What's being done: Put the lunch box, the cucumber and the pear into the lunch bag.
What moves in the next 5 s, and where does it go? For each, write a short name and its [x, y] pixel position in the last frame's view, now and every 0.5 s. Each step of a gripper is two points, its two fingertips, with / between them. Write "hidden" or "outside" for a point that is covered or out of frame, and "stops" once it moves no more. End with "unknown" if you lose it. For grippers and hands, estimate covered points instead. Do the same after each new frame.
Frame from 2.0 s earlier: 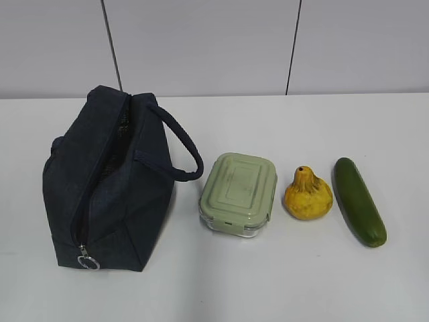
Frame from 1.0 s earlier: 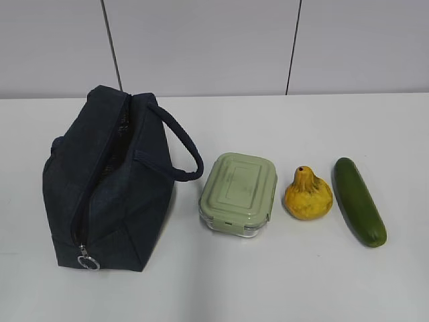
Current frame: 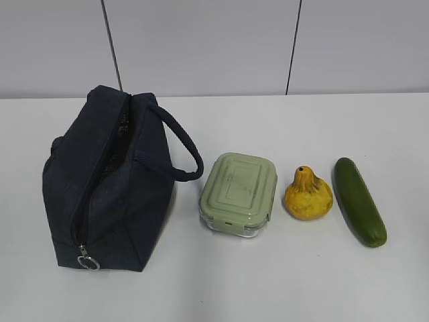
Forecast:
green cucumber: [359, 202] [359, 202] [359, 202] [359, 202] [359, 202] [359, 202] [359, 202] [361, 202] [368, 205] [372, 204] [379, 190]
robot's right gripper: outside outside outside [410, 139]/outside [382, 169]/[413, 169] [341, 191]/[371, 188] [335, 186]/[364, 182] [334, 195]/[362, 191] [339, 196]/[363, 193] [343, 198]/[365, 194] [347, 177]/[371, 173]

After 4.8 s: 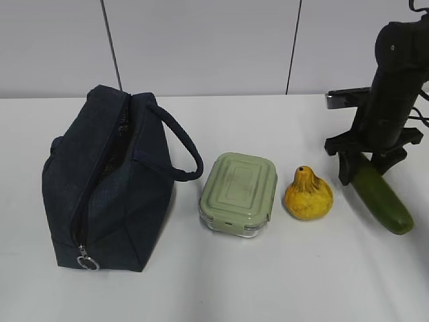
green cucumber: [378, 191] [382, 189] [383, 188] [383, 188] [383, 188] [375, 165] [366, 141] [294, 118] [157, 79] [106, 90] [121, 129]
robot's left gripper: outside outside outside [1, 165]/[25, 164] [44, 171]/[63, 170] [66, 182]/[66, 181] [66, 182]/[66, 182] [68, 181]/[68, 181] [71, 178]/[72, 178] [75, 175]/[75, 175] [75, 174]/[75, 174]
robot's right gripper: [346, 181]/[369, 177] [349, 175]/[373, 172] [350, 176]/[374, 173] [350, 176]/[374, 173] [350, 176]/[374, 173] [349, 174]/[374, 171] [344, 129]/[369, 127] [260, 99]/[283, 102] [125, 41]/[153, 51] [79, 60]/[108, 69] [96, 114]/[123, 115]

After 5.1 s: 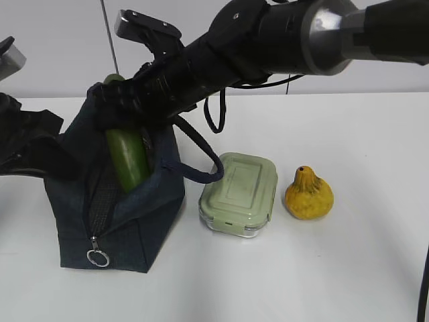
green cucumber: [124, 135] [131, 152] [109, 191] hidden hidden hidden hidden hidden hidden hidden hidden
yellow pear: [308, 196] [308, 196] [308, 196] [308, 196] [308, 196] [308, 196] [309, 196] [312, 195] [311, 192] [305, 158] [282, 114]
robot's right gripper: [101, 120]/[127, 120] [99, 129]/[136, 129] [101, 93]/[139, 91] [238, 86]/[272, 74] [283, 111]/[319, 94] [289, 175]/[320, 157] [296, 190]/[325, 169] [301, 189]/[321, 175] [303, 184]/[315, 175] [298, 149]/[312, 141] [279, 100]/[294, 94]

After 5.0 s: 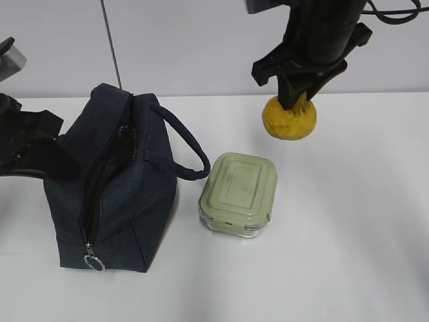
yellow pear: [290, 115] [193, 102] [122, 98] [135, 124] hidden hidden hidden hidden hidden hidden hidden
robot's right gripper: [285, 102]/[300, 96] [176, 67]/[192, 66] [131, 95]/[146, 96] [140, 109]/[157, 107] [133, 90]/[160, 90] [189, 84]/[218, 82] [255, 154]/[282, 144] [269, 182]/[297, 175] [261, 199]/[291, 201] [280, 171]/[308, 182] [276, 175]/[295, 191]

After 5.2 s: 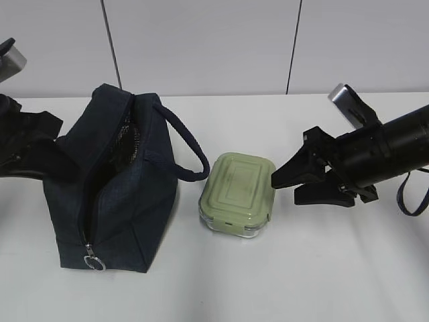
green-lidded lunch box: [238, 195] [238, 195] [238, 195] [238, 195] [238, 195] [238, 195] [234, 195] [229, 193] [228, 187] [246, 177] [254, 169]
robot's right gripper: [274, 182]/[292, 196] [274, 169]/[292, 183] [276, 163]/[300, 179] [263, 185]/[286, 204] [254, 188]/[274, 207] [248, 184]/[265, 202] [250, 188]/[262, 201] [248, 187]/[258, 199] [244, 181]/[253, 193] [263, 171]/[271, 184] [274, 163]/[282, 176]

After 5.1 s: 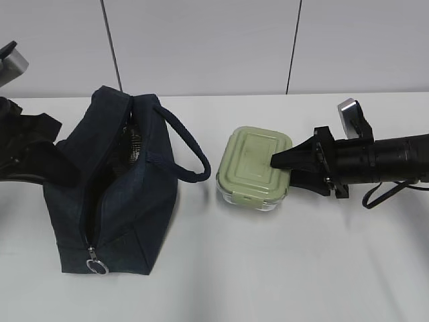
green-lidded lunch box: [255, 168] [256, 138] [260, 95] [192, 68] [137, 64] [122, 92] [134, 124] [148, 140] [145, 148] [140, 156] [137, 162]
dark blue lunch bag: [112, 182] [112, 182] [112, 182] [112, 182] [112, 182] [113, 182] [117, 182] stops
robot's left gripper: [76, 181]/[76, 181] [76, 181]/[76, 181] [76, 181]/[76, 181] [76, 180]/[76, 180] [76, 179]/[76, 179] [76, 178]/[76, 178] [76, 178]/[76, 178] [76, 176]/[76, 176] stops
robot's right gripper: [274, 162]/[282, 175] [276, 136]/[284, 149] [282, 90]/[288, 106] [232, 46]/[239, 64] [163, 51]/[175, 68] [148, 77]/[162, 91] [153, 116]/[169, 124] [163, 135]/[179, 141] [153, 135]/[171, 138] [148, 131]/[172, 134] [175, 92]/[203, 93]

